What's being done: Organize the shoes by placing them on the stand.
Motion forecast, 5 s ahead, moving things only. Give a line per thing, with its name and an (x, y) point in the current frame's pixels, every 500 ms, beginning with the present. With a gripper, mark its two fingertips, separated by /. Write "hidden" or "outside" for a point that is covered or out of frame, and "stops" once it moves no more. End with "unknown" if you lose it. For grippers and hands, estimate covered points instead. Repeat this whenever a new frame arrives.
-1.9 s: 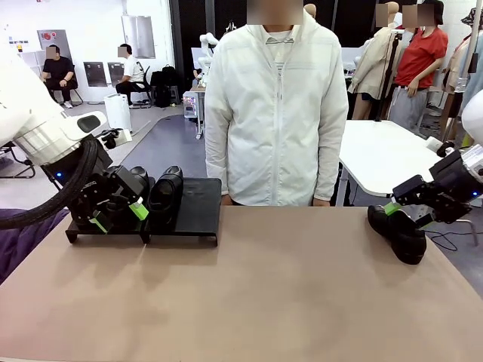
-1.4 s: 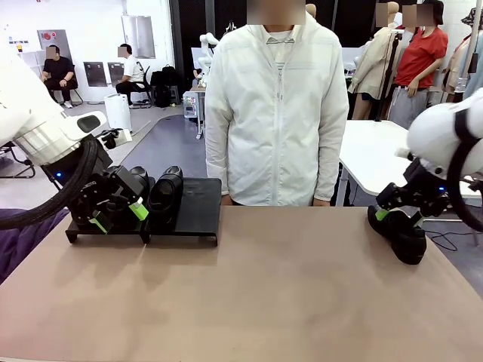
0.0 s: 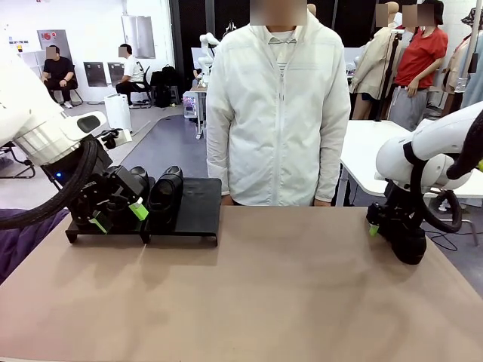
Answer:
black leather shoe: (397, 235) (403, 231) (409, 227) (415, 223) (439, 242) (420, 247) (332, 262) (268, 275) (262, 283) stops
robot's right gripper: (399, 236)/(373, 234) (392, 235)/(380, 234) (390, 230)/(389, 230) (408, 217)/(406, 217) (436, 238)/(435, 238) (420, 241)/(418, 240) (297, 263)/(296, 262) (254, 275)/(253, 275) (251, 284)/(247, 283) (252, 276)/(229, 270) (345, 253)/(313, 236)

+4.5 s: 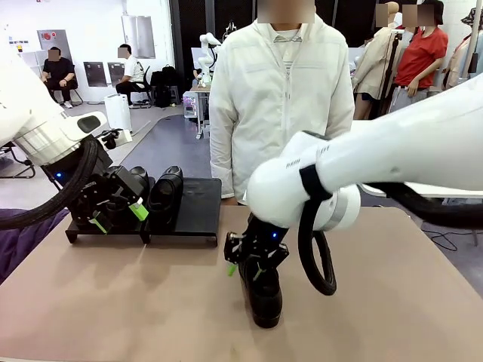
robot's left gripper: (143, 218)/(111, 228) (143, 218)/(111, 228) (143, 218)/(111, 228) (143, 218)/(111, 228) (143, 218)/(111, 228) (210, 217)/(175, 234) (274, 237)/(236, 253) (269, 248)/(232, 263) (265, 272)/(230, 285) (265, 275)/(231, 286) (255, 281)/(237, 287)
robot's right gripper: (252, 276)/(229, 270) (345, 253)/(313, 236) (427, 246)/(400, 221) stops

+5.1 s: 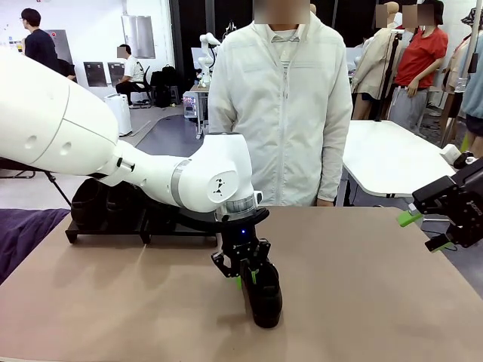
black leather shoe: (261, 284) (262, 284) (235, 239) (206, 224) (210, 228) (194, 192) (198, 185) (196, 189) (197, 192) (196, 195) (195, 198)
robot's left gripper: (254, 283)/(240, 287) (248, 285)/(247, 286) (224, 244)/(222, 244) (187, 224)/(186, 224) (197, 232)/(196, 232) (178, 198)/(176, 198) (182, 191)/(181, 191) (184, 193)/(183, 194) (186, 195)/(185, 195) (191, 192)/(181, 193) (200, 185)/(174, 186)

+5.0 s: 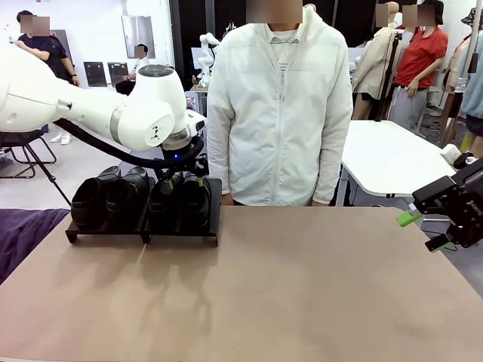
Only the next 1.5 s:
robot's left gripper: (200, 185)/(174, 186) (202, 193)/(166, 193) (138, 217)/(113, 228) (122, 220)/(100, 232)

